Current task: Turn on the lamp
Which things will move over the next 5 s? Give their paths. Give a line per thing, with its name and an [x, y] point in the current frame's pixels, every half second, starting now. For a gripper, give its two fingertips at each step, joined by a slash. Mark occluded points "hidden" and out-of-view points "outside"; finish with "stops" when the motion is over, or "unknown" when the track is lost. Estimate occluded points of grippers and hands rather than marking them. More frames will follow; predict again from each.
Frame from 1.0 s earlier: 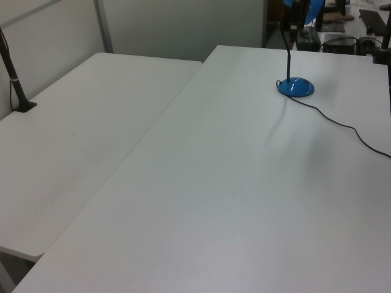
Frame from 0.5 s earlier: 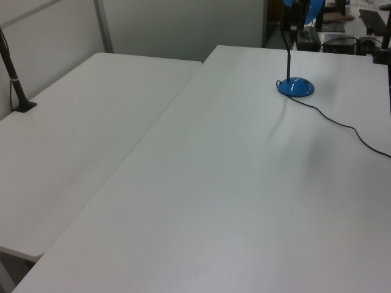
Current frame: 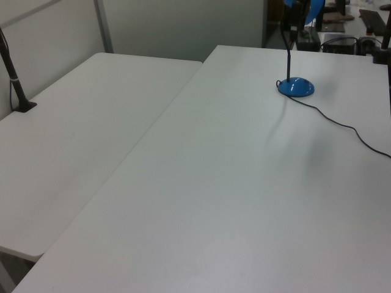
gripper: [300, 30]/[294, 39] [321, 32]/[326, 41] [330, 40]/[338, 48] [325, 61]/[328, 71] [314, 74]/[314, 74] [310, 78]/[309, 78] [306, 75]/[306, 75] [305, 77]/[304, 77] stops

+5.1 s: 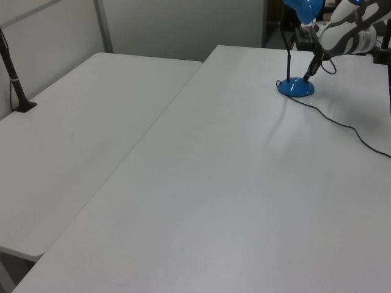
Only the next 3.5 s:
gripper: [306, 78]/[306, 78] [306, 78]/[306, 79] [305, 79]/[305, 79] [307, 80]/[307, 80] [340, 77]/[340, 77] [355, 40]/[355, 41] [319, 24]/[319, 26] [309, 21]/[305, 29]

